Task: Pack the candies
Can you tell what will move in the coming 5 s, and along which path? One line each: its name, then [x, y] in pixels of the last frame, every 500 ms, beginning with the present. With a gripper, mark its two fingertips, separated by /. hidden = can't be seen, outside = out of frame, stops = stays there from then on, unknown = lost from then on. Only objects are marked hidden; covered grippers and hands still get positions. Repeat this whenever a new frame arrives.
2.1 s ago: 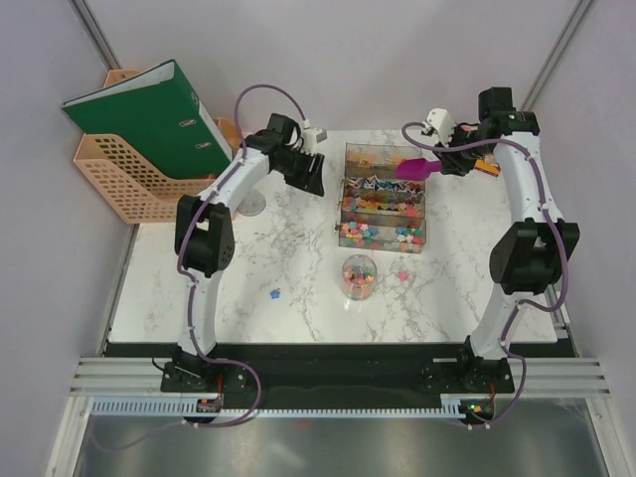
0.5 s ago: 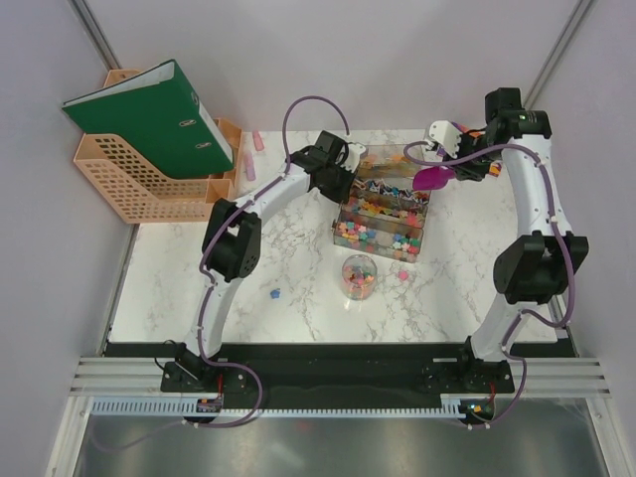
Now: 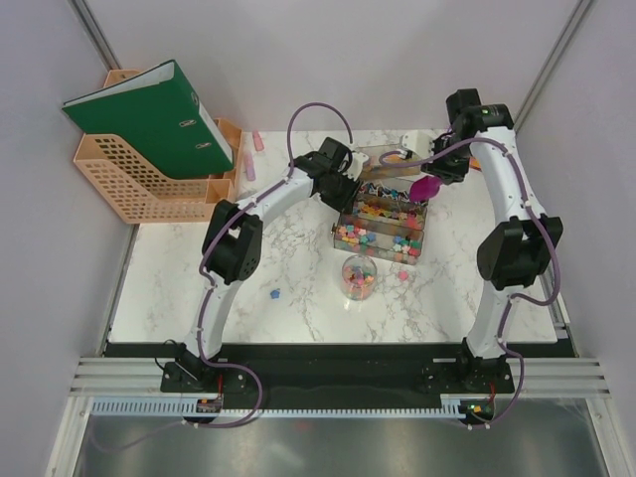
magenta plastic scoop: [431, 184] [421, 185] [412, 185] [400, 186] [394, 187] [396, 189] [397, 188] [395, 190] [390, 193] [386, 196] [383, 199]
clear bin of colourful star candies: [377, 241] [377, 241] [377, 241] [377, 241] [377, 241] [377, 241] [377, 241] [377, 241] [372, 243] [366, 245] [359, 247]
clear bin of mixed gummy candies: [383, 216] [383, 216] [383, 216] [383, 216] [383, 216] [383, 216] [383, 216] [383, 216] [379, 217] [374, 219] [369, 221]
clear bin of lollipops: [389, 194] [389, 194] [388, 194] [387, 194] [387, 194] [387, 194] [387, 193] [387, 192] [383, 194] [380, 196] [376, 198]
batch of small white-stick lollipops: [385, 192] [382, 191] [377, 189] [371, 187] [366, 186] [366, 186] [366, 185] [365, 185] [363, 187] [360, 189] [358, 190]
robot's left gripper: [343, 208]/[351, 213] [340, 205]/[352, 212] [289, 196]/[302, 200] [298, 224]/[310, 228] [317, 228]/[327, 232] [315, 229]/[325, 232] [309, 226]/[319, 229] [297, 222]/[306, 225] [291, 219]/[300, 223] [286, 213]/[296, 217] [287, 207]/[296, 211]
robot's right gripper: [446, 182]/[447, 174] [432, 180]/[433, 172] [435, 190]/[436, 182] [425, 188]/[426, 180] [418, 187]/[417, 179] [419, 195]/[419, 187] [416, 198]/[417, 191] [413, 201]/[414, 194] [407, 204]/[409, 197] [403, 208]/[406, 202] [402, 214]/[405, 207]

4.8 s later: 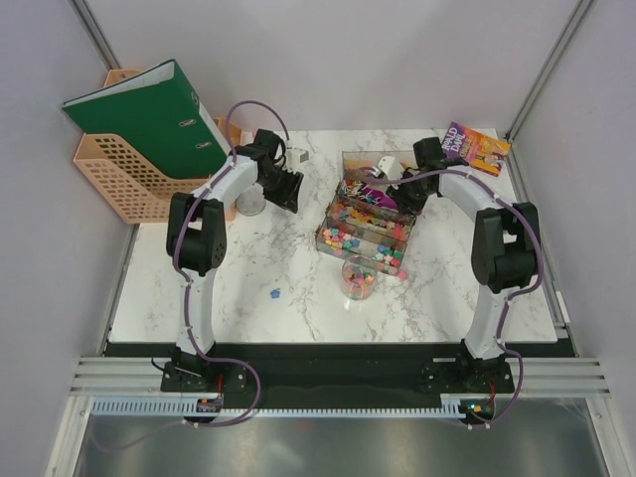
magenta plastic scoop: [384, 199] [382, 201] [381, 203] [380, 205] [381, 207] [383, 208] [382, 208] [378, 204] [374, 204] [369, 199] [375, 204]
clear bin of colourful star candies: [361, 247] [355, 247] [350, 247] [346, 246] stops
clear bin of mixed gummy candies: [370, 221] [366, 222] [363, 223] [360, 224] stops
robot's left gripper: [287, 207]/[296, 211] [287, 204]/[296, 208] [287, 206]/[297, 210] [291, 213]/[300, 218] [291, 217]/[300, 221] [290, 216]/[299, 221] [295, 214]/[304, 219] [292, 211]/[301, 218] [281, 201]/[290, 208] [265, 196]/[274, 204] [252, 194]/[262, 201]
robot's right gripper: [401, 212]/[404, 206] [399, 216]/[403, 209] [394, 220]/[398, 214] [386, 218]/[392, 210] [384, 216]/[388, 209] [387, 217]/[391, 211] [386, 220]/[391, 214] [385, 213]/[390, 207] [383, 217]/[388, 211] [383, 208]/[387, 201] [399, 212]/[403, 204]

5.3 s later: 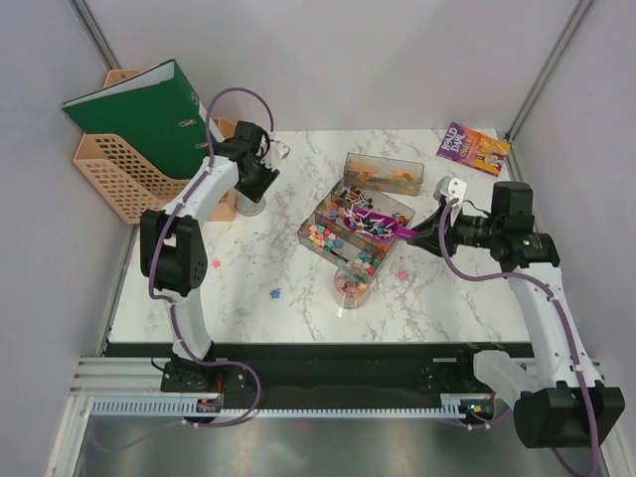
magenta plastic scoop: [385, 228] [389, 271] [390, 273] [392, 275] [393, 271] [394, 263] [394, 262] [401, 257] [444, 241] [464, 221] [463, 213]
batch of small white-stick lollipops: [370, 224] [373, 270] [373, 274] [374, 277] [371, 277] [363, 273] [356, 279] [351, 282] stops
robot's left gripper: [249, 193]/[259, 200] [249, 193]/[259, 201] [249, 195]/[259, 202] [247, 194]/[257, 202] [247, 195]/[257, 202] [247, 194]/[260, 203] [246, 183]/[272, 199] [244, 175]/[271, 190] [238, 165]/[267, 179] [251, 170]/[275, 181] [249, 188]/[270, 203]
robot's right gripper: [408, 238]/[411, 230] [413, 276]/[415, 267] [419, 288]/[420, 278] [419, 281]/[419, 272] [412, 272]/[412, 263] [410, 266]/[410, 257] [411, 264]/[410, 255] [409, 258]/[407, 248] [463, 246]/[469, 239] [467, 228]/[474, 227] [451, 220]/[479, 220]

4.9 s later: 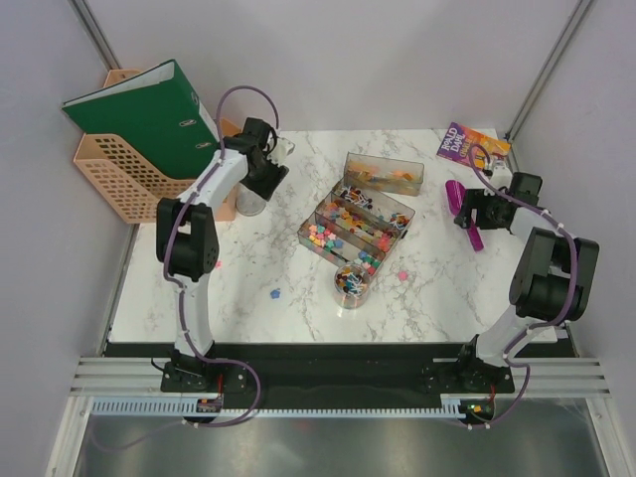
round silver jar lid: [250, 203] [252, 204] [262, 209] [275, 216] [276, 218] [276, 218] [276, 217] [280, 216] [313, 232] [340, 264] [350, 278]
robot's left gripper: [253, 188]/[269, 199] [250, 192]/[269, 208] [265, 201]/[280, 212] [278, 204]/[298, 221] [266, 198]/[287, 214] [267, 206]/[288, 221] [267, 210]/[287, 225] [268, 200]/[287, 216] [303, 208]/[316, 234] [331, 246]/[339, 275] [345, 263]/[353, 290]
robot's right gripper: [456, 220]/[479, 220] [454, 202]/[481, 200] [454, 198]/[481, 195] [449, 198]/[475, 194] [444, 198]/[469, 193] [440, 200]/[465, 194] [436, 201]/[461, 194] [438, 203]/[464, 195] [441, 212]/[466, 203] [441, 216]/[466, 205] [440, 226]/[466, 217]

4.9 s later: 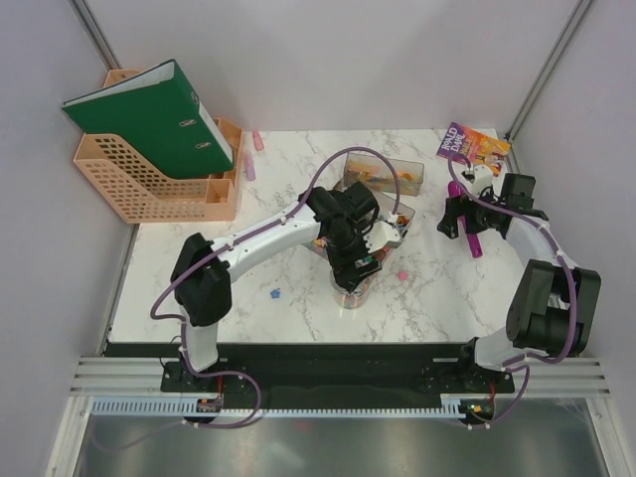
robot's left gripper: [344, 262]/[352, 289] [349, 265]/[357, 293] [351, 267]/[358, 295] [353, 267]/[359, 299] [356, 253]/[364, 287] [296, 244]/[296, 244] [290, 264]/[290, 264] [284, 259]/[284, 259] [282, 260]/[284, 261] [277, 271]/[290, 280] [319, 295]/[328, 312]
robot's right gripper: [439, 227]/[464, 217] [441, 231]/[466, 222] [440, 233]/[465, 224] [440, 233]/[465, 224] [439, 234]/[465, 225] [405, 244]/[405, 244] [367, 274]/[367, 274] [368, 287]/[368, 287] [364, 281]/[364, 281] [362, 276]/[362, 276] [373, 227]/[388, 198]

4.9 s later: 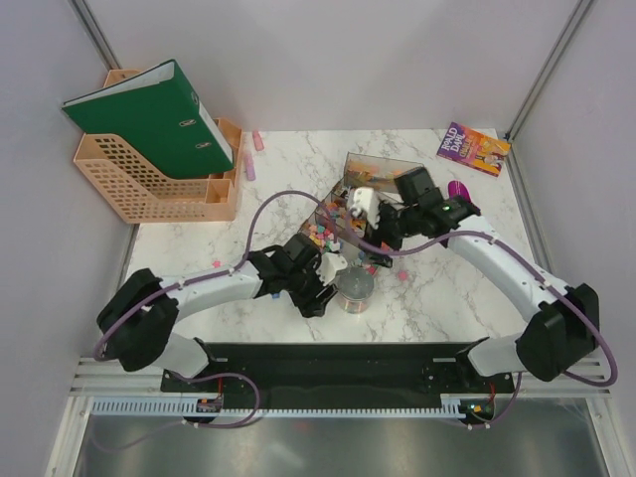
clear round candy jar: [355, 291] [359, 291] [387, 290] [412, 294] [427, 295] [430, 294] [432, 293] [433, 287] [433, 283] [435, 280] [436, 277]
round silver jar lid: [356, 282] [360, 283] [389, 282] [415, 287] [429, 289] [433, 288] [435, 287] [436, 281] [437, 276] [439, 273] [440, 270]
clear bin of colourful star candies: [342, 246] [342, 246] [342, 246] [346, 247] [352, 247] stops
robot's left gripper: [313, 295]/[322, 311] [340, 295]/[348, 316] [372, 290]/[379, 310] [397, 289]/[402, 318] [422, 289]/[423, 320] [426, 293]/[425, 319] [426, 289]/[425, 316] [424, 282]/[426, 308] [424, 281]/[426, 307] [427, 277]/[430, 302] [425, 269]/[430, 294]
robot's right gripper: [363, 260]/[368, 229] [412, 190]/[436, 173] [435, 213]/[455, 200] [436, 238]/[449, 221] [449, 265]/[456, 243] [459, 269]/[464, 243] [459, 282]/[454, 249] [449, 287]/[441, 254] [445, 292]/[437, 260] [450, 293]/[444, 259] [473, 320]/[472, 291]

